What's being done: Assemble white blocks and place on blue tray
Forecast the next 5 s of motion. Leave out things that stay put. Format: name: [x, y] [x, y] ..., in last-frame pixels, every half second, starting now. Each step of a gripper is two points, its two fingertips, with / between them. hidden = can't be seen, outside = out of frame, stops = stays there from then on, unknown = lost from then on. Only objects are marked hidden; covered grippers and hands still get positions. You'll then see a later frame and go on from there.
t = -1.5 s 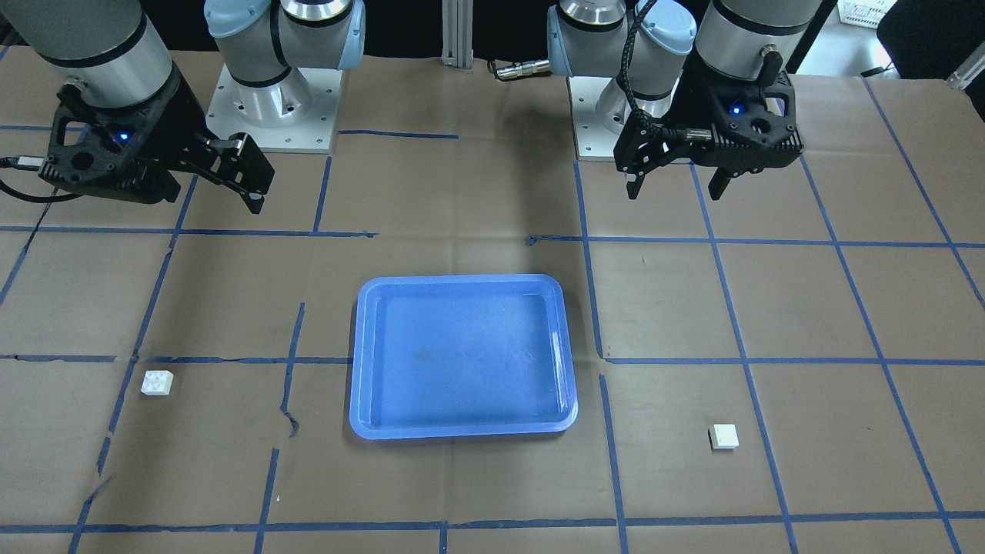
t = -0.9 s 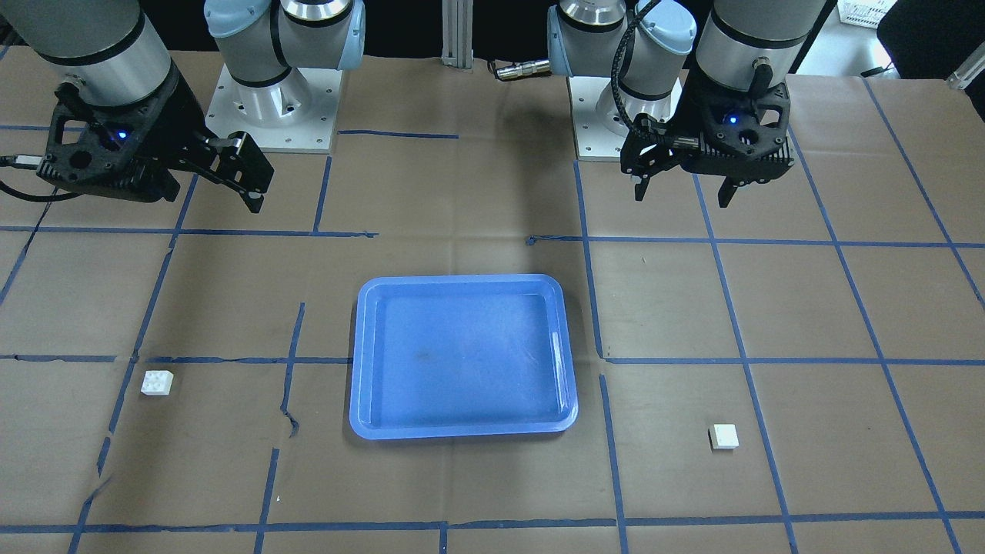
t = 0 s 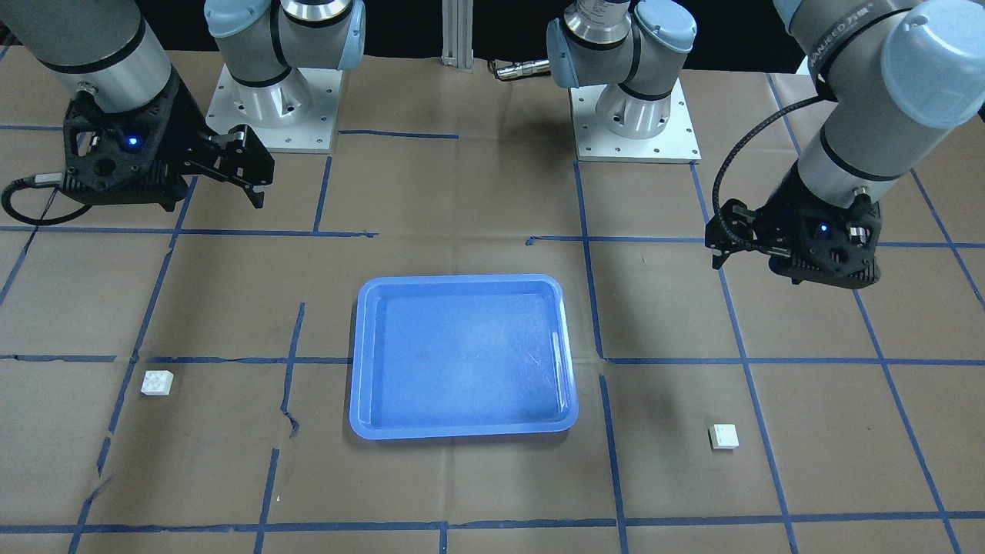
small white block: [723, 437] hidden hidden hidden hidden [723, 437] [727, 437] [735, 436] [701, 419] [629, 402] [575, 392]
robot's left gripper: [788, 278]/[716, 264] [783, 359]/[715, 349] [766, 440]/[704, 433] [760, 462]/[700, 455] [749, 450]/[692, 444] [745, 442]/[698, 437] [738, 437]/[704, 433] [740, 437]/[718, 432] [716, 422]/[695, 406] [641, 411]/[628, 390] [568, 401]/[562, 380]
robot's right gripper: [258, 204]/[178, 206] [239, 200]/[161, 235] [172, 220]/[114, 280] [70, 249]/[33, 318] [70, 308]/[41, 377] [94, 359]/[71, 424] [120, 380]/[100, 441] [152, 370]/[134, 429] [157, 362]/[139, 419] [164, 355]/[149, 410] [167, 353]/[156, 402]

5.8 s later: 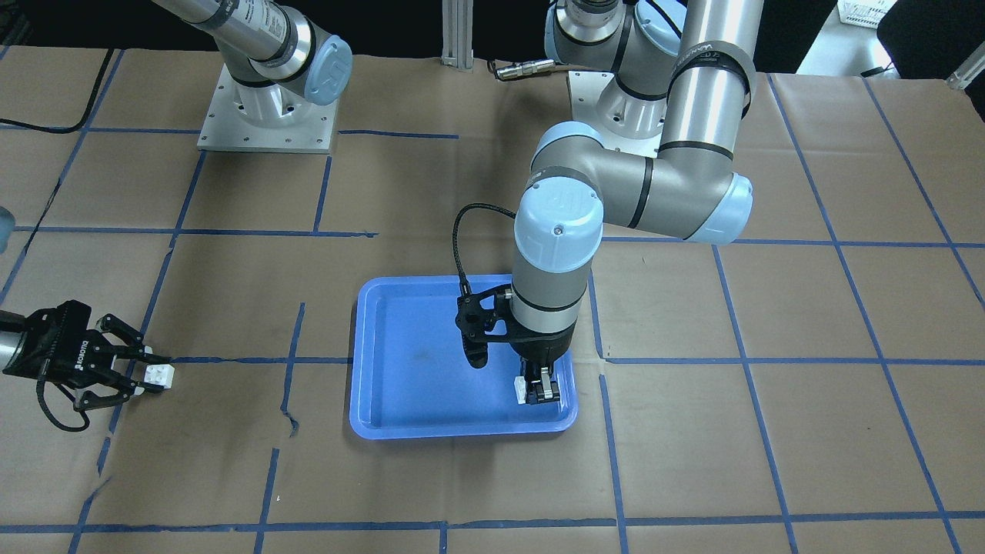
small white block: [526, 389] [510, 371] [494, 352] [482, 338] stops
small white block: [158, 377] [156, 366] [153, 354] [158, 345] [183, 339] [205, 337] [225, 338] [276, 340] [357, 342] [408, 345] [428, 349]
robot's left gripper: [530, 399]/[525, 378] [504, 384]/[500, 363] [493, 357]/[490, 338] [483, 346]/[480, 327] [481, 358]/[476, 315] [481, 361]/[471, 311] [509, 331]/[483, 282] [563, 255]/[519, 210] [637, 193]/[572, 162] [710, 182]/[628, 165] [707, 188]/[628, 170]
robot's right gripper: [166, 364]/[161, 388] [156, 365]/[150, 387] [144, 346]/[135, 369] [172, 334]/[162, 359] [197, 329]/[187, 353] [208, 327]/[199, 352] [228, 327]/[220, 352] [286, 326]/[281, 350] [370, 330]/[366, 352] [426, 340]/[422, 361] [446, 344]/[443, 364]

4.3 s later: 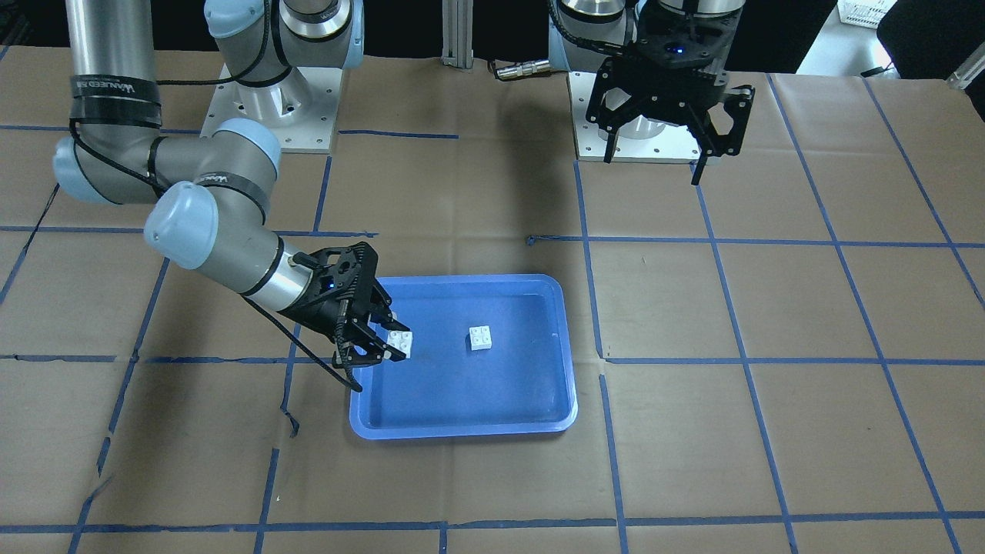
small white block: [399, 343] [419, 347] [439, 351] [450, 348] [457, 341] stops
robot's left gripper: [686, 183]/[609, 162] [716, 186]/[635, 170] [702, 179]/[623, 165] [699, 167]/[623, 159] [695, 156]/[621, 151] stops
robot's right gripper: [403, 335]/[400, 357] [439, 344]/[436, 364] [451, 345]/[449, 364] [455, 339]/[453, 358] [461, 334]/[459, 352] stops

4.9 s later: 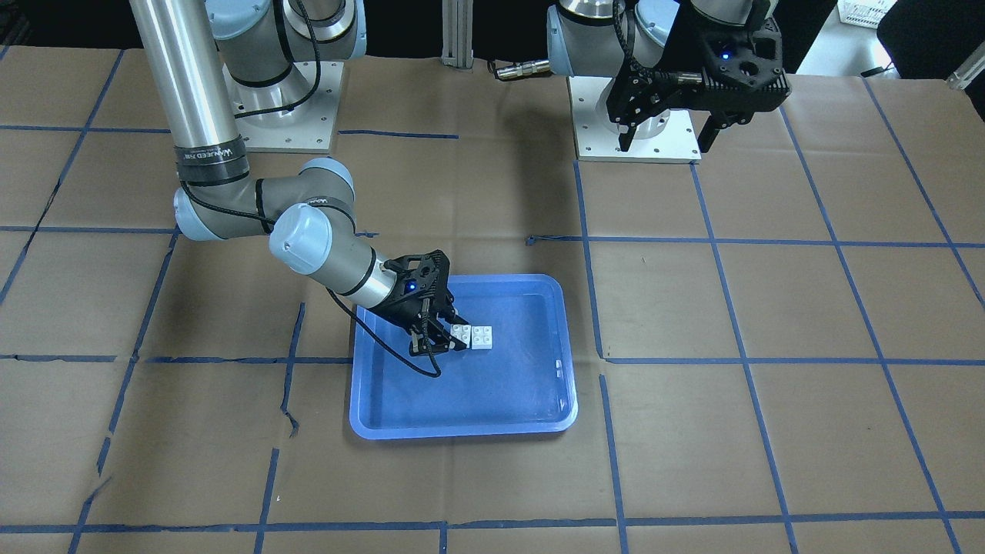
robot's right gripper: [465, 328]/[463, 347] [466, 328]/[463, 347] [467, 327]/[465, 346] [472, 324]/[470, 343] [472, 324]/[470, 343] [472, 326]/[470, 344] [472, 326]/[470, 345] [471, 320]/[468, 349] [471, 319]/[468, 350] [465, 315]/[455, 365] [432, 298]/[414, 354]

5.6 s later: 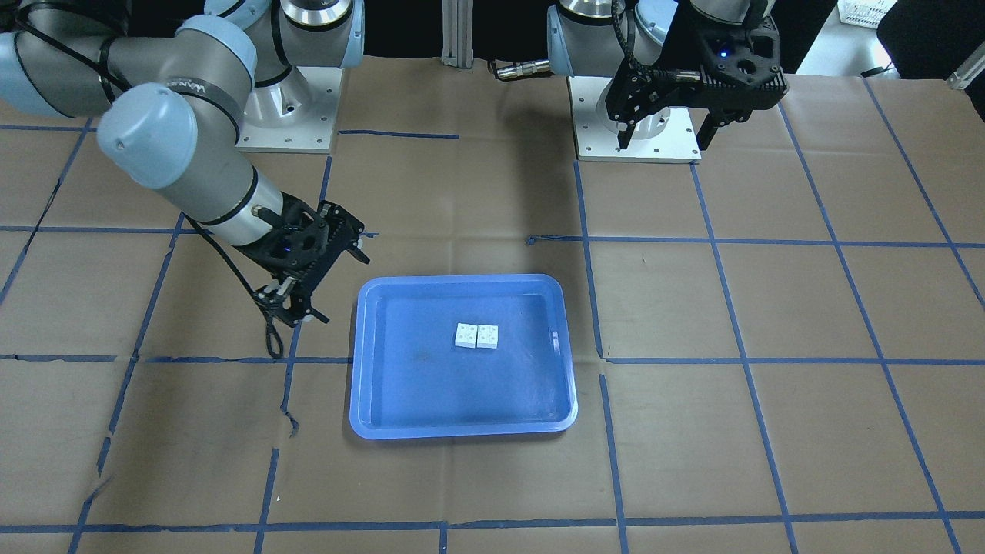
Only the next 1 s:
robot's right gripper: [345, 261]/[298, 310] [290, 235]/[216, 256] [254, 201]/[170, 201]

